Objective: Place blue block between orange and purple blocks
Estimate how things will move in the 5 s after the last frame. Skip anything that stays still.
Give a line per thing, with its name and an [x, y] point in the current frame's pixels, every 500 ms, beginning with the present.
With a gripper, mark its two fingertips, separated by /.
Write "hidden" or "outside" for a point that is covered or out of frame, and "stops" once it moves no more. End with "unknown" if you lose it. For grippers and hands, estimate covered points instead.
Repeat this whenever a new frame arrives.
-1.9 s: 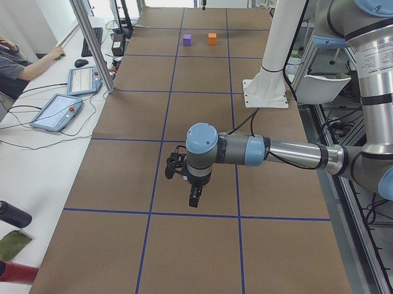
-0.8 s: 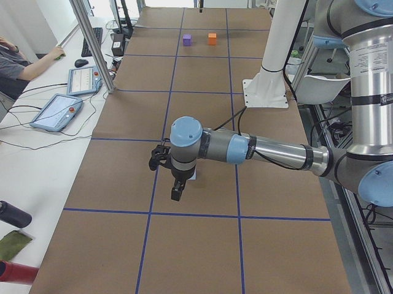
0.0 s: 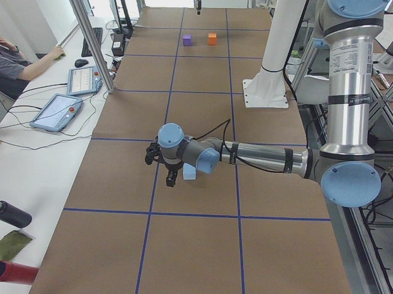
light blue block: [189, 172] [189, 172] [189, 172] [189, 169] [187, 156] [188, 129] [189, 101] [190, 88] [193, 88] stops
robot's left gripper: [173, 184]/[178, 165] [181, 174]/[183, 158] [186, 179]/[187, 163] [188, 180]/[190, 166] [184, 164]/[186, 155] [176, 125]/[178, 118] [187, 96]/[188, 90] [193, 93]/[194, 88] [195, 93]/[195, 87] [186, 87]/[187, 77] [175, 99]/[179, 88]
robot's right gripper: [198, 15]/[197, 10] [198, 15]/[197, 10] [198, 15]/[197, 10] [198, 15]/[197, 10] [199, 15]/[197, 10] [199, 15]/[197, 10] [199, 15]/[197, 10] [199, 15]/[197, 10] [199, 15]/[197, 10] [196, 16]/[194, 12] [191, 27]/[188, 24]

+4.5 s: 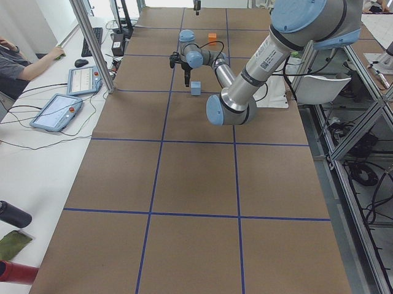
light blue block: [195, 88] [195, 88] [195, 88] [195, 88] [195, 88] [195, 88] [194, 83] [191, 66] [188, 49] [187, 38] [192, 37]
robot's left gripper: [187, 87]/[188, 78] [176, 96]/[180, 85] [158, 132]/[167, 120] [154, 180]/[165, 164] [160, 215]/[172, 195] [163, 218]/[174, 197] [170, 224]/[181, 202] [174, 221]/[181, 199] [173, 219]/[180, 197] [172, 216]/[179, 193] [172, 212]/[179, 190]
robot's right gripper: [197, 16]/[195, 11] [191, 25]/[188, 22] [192, 48]/[189, 43] [193, 69]/[192, 62] [196, 83]/[194, 75] [195, 89]/[194, 80] [195, 94]/[194, 85] [192, 89]/[191, 83] [186, 62]/[185, 57] [188, 37]/[187, 33] [196, 33]/[196, 29]

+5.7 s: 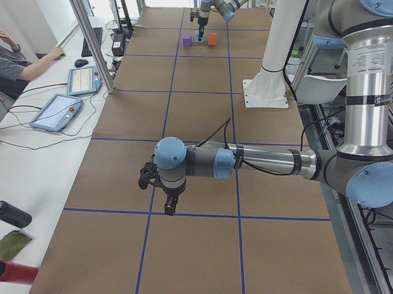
robot's right gripper: [199, 41]/[199, 37] [200, 43]/[199, 37] [199, 36]/[197, 30] [197, 17]/[195, 12] [203, 8]/[200, 3] stops

